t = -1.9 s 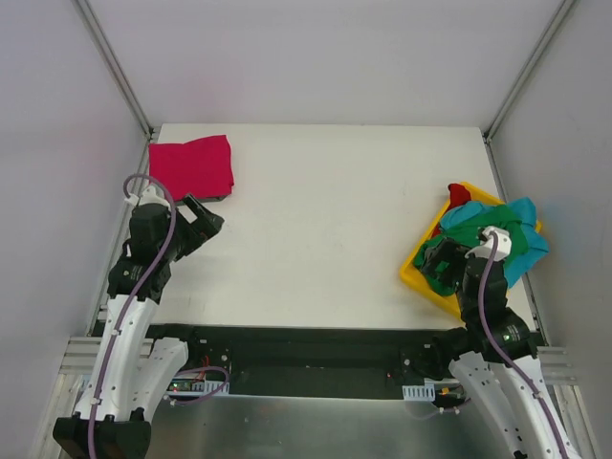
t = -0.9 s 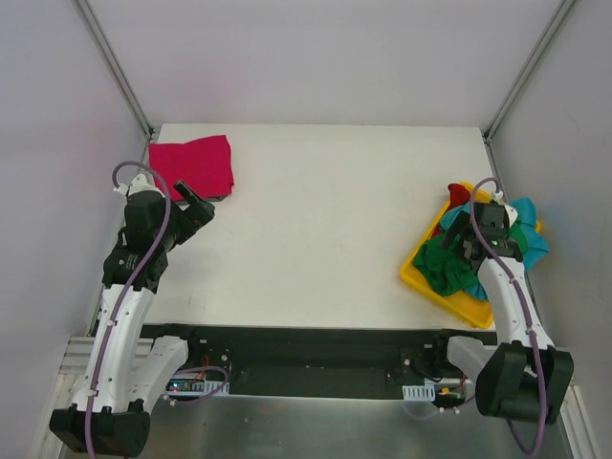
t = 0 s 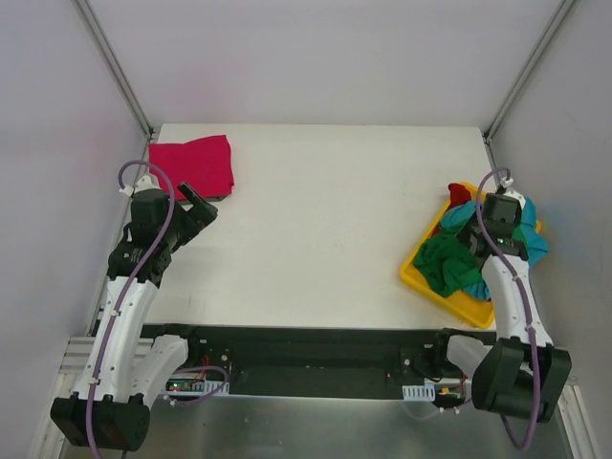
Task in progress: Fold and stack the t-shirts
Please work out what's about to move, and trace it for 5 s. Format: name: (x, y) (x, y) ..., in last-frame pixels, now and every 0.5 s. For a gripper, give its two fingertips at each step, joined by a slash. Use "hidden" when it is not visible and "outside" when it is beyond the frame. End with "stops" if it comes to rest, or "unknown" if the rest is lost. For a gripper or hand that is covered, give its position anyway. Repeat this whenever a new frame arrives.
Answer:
green t-shirt: (467, 251) (466, 239) (341, 215) (321, 212) (333, 212) (337, 211) (337, 209) (290, 214) (274, 233) (278, 247) (299, 248)
robot's left gripper: (187, 229)/(214, 208) (192, 233)/(218, 212) (199, 241)/(224, 221) (197, 245)/(222, 224) (221, 236)/(243, 214) (241, 220)/(259, 205) (257, 207)/(258, 207) (194, 154)/(195, 153) (58, 163)/(59, 162) (150, 160)/(163, 151) (178, 206)/(205, 184)
robot's right gripper: (465, 233)/(465, 233) (450, 145)/(450, 145) (321, 69)/(321, 69) (401, 159)/(422, 160) (342, 207)/(367, 196) (313, 261)/(335, 250) (329, 252)/(330, 251) (375, 187)/(376, 187) (433, 170)/(433, 170) (384, 167)/(395, 167) (356, 202)/(384, 203)

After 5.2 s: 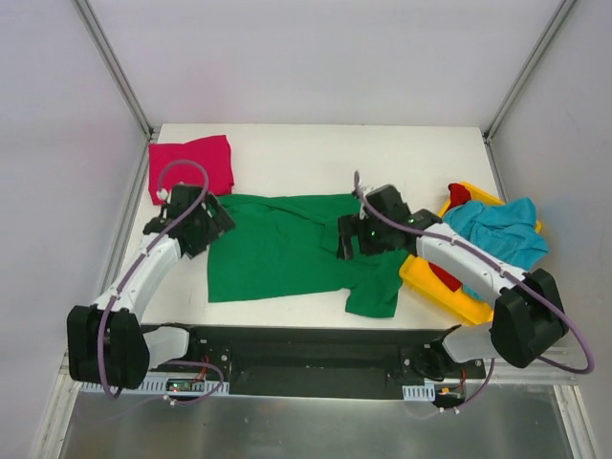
green t-shirt: (308, 249) (308, 249) (306, 245) (307, 243) (309, 243) (309, 243) (309, 243) (309, 242) (309, 241) (309, 226) (298, 193)
robot's left gripper: (204, 245)/(231, 225) (217, 276)/(243, 256) (214, 259)/(239, 240) (195, 255)/(218, 230) (194, 301)/(209, 283) (205, 281)/(209, 275) (210, 279)/(211, 278) (210, 279)/(211, 278) (209, 278)/(210, 277) (202, 247)/(203, 246) (162, 158)/(163, 157)
robot's right gripper: (339, 254)/(367, 249) (337, 278)/(365, 272) (315, 264)/(343, 256) (332, 260)/(360, 248) (350, 292)/(378, 281) (353, 298)/(380, 286) (350, 315)/(375, 300) (349, 311)/(372, 299) (365, 297)/(367, 297) (381, 244)/(382, 244) (407, 150)/(407, 150)

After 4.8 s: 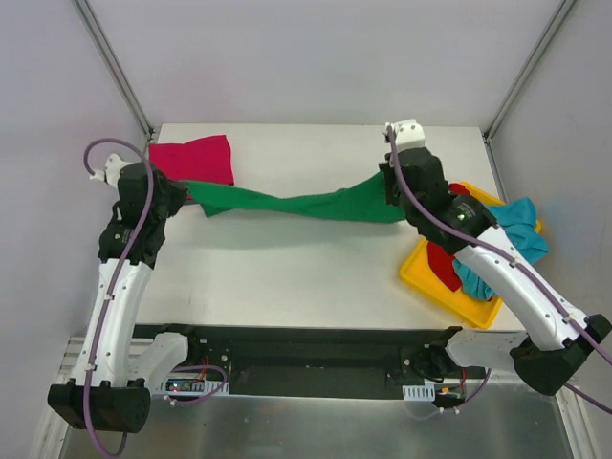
green t-shirt: (308, 203) (281, 182) (271, 201) (289, 238) (296, 274) (296, 277) (294, 283) (294, 288) stops
robot's left gripper: (182, 184)/(182, 184) (107, 123)/(107, 122) (24, 117)/(25, 116) (156, 126)/(157, 125) (206, 204)/(207, 203) (206, 198)/(207, 198) (200, 212)/(200, 211) (190, 234)/(194, 230) (177, 236)/(198, 209) (215, 227)/(239, 208) (206, 227)/(228, 207)
robot's right gripper: (394, 176)/(394, 176) (451, 107)/(451, 107) (513, 108)/(513, 108) (412, 101)/(412, 101) (361, 191)/(361, 191) (363, 197)/(364, 197) (366, 232)/(367, 231) (364, 272)/(374, 268) (357, 263)/(390, 253) (377, 231)/(397, 229) (391, 231)/(391, 231)

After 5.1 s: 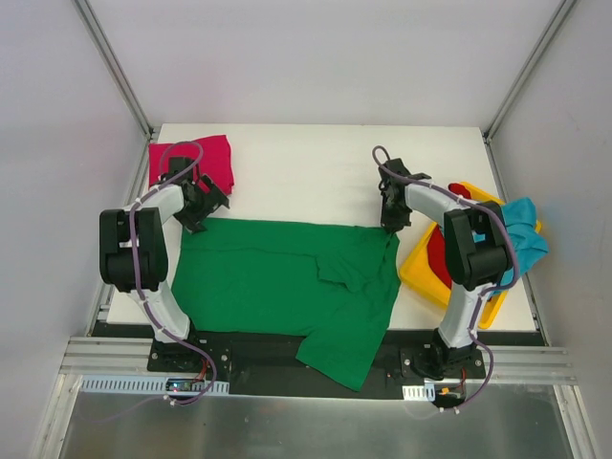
green t-shirt: (292, 288) (290, 283) (290, 280) (289, 281) (286, 282) (288, 282) (289, 272) (289, 260) stops
robot's left gripper: (203, 228)/(225, 208) (199, 230)/(221, 209) (199, 229)/(222, 209) (195, 227)/(218, 206) (194, 236)/(217, 216) (193, 238)/(216, 218) (195, 226)/(218, 206) (196, 218)/(219, 198) (187, 230)/(210, 206) (201, 311)/(218, 282) (189, 317)/(198, 294)
robot's right gripper: (391, 230)/(391, 230) (392, 218)/(393, 218) (385, 196)/(411, 200) (334, 245)/(363, 238) (330, 269)/(357, 255) (339, 254)/(367, 243) (348, 230)/(375, 230) (348, 214)/(375, 216) (347, 228)/(376, 224) (358, 262)/(387, 258) (356, 258)/(385, 254)

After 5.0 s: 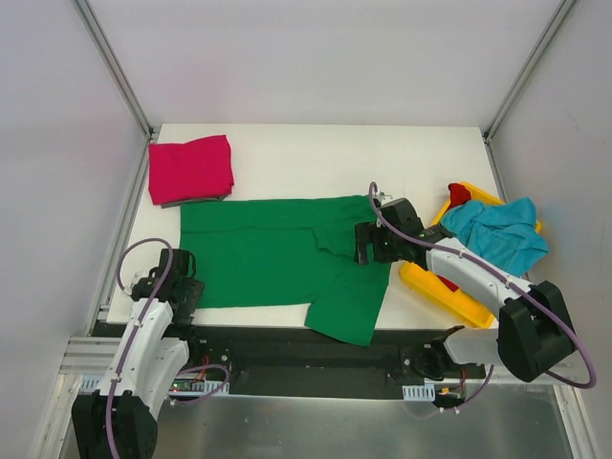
green t-shirt: (289, 260) (289, 260) (289, 260) (289, 260) (289, 257) (288, 249) (288, 239) (288, 234) (288, 234) (288, 234) (295, 231)
robot's left gripper: (190, 316)/(198, 295) (193, 301)/(193, 300) (193, 297)/(193, 297) (194, 298)/(195, 297) (194, 296)/(195, 296) (194, 281)/(194, 280) (195, 261)/(195, 260) (197, 240)/(197, 239) (184, 233)/(204, 206) (222, 225)/(245, 205) (241, 261)/(265, 241)
robot's right gripper: (356, 258)/(385, 254) (356, 260)/(385, 256) (335, 314)/(356, 292) (352, 348)/(361, 334) (364, 330)/(364, 330) (368, 280)/(368, 280) (370, 227)/(370, 227) (369, 205)/(369, 205) (357, 199)/(385, 190) (332, 244)/(360, 245) (342, 207)/(367, 215)

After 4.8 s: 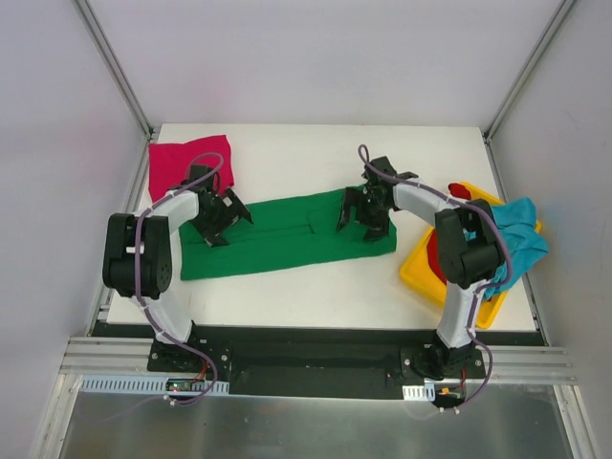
green t-shirt: (288, 233) (310, 228) (310, 228) (310, 228) (310, 228) (310, 228) (311, 228) (309, 232) (313, 222) (315, 213) (316, 211)
robot's left gripper: (228, 244)/(252, 224) (267, 281)/(294, 264) (248, 271)/(274, 253) (228, 304)/(255, 285) (232, 301)/(240, 295) (238, 298)/(239, 298) (237, 298)/(238, 297) (219, 289)/(220, 288) (230, 250)/(230, 250) (262, 200)/(263, 200) (276, 193)/(277, 193)
robot's right gripper: (339, 229)/(365, 237) (338, 164)/(362, 169) (307, 232)/(333, 223) (303, 265)/(329, 256) (286, 311)/(305, 288) (290, 333)/(301, 312) (302, 317)/(303, 315) (289, 326)/(289, 326) (301, 289)/(301, 289) (327, 244)/(327, 244) (336, 237)/(336, 237)

